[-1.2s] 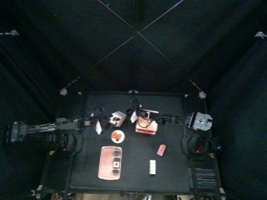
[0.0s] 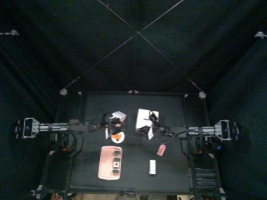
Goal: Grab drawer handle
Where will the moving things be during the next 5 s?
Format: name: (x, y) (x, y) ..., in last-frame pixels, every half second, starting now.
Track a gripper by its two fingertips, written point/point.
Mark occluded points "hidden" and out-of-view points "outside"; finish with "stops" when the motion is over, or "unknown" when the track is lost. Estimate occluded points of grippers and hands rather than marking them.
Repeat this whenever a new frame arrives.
robot's left gripper: (123, 122)/(123, 131) (133, 117)/(135, 125) (140, 117)/(142, 125) (141, 117)/(143, 125) (142, 116)/(144, 124) (142, 116)/(144, 122) (142, 116)/(143, 120) stops
robot's right gripper: (137, 132)/(138, 132) (145, 137)/(145, 137) (152, 137)/(153, 137) (154, 139)/(154, 139) (152, 139)/(152, 138) (150, 137)/(152, 137) (149, 137)/(151, 136) (148, 137)/(153, 135) (143, 136)/(152, 134) (142, 133)/(150, 132) (141, 131)/(149, 131)

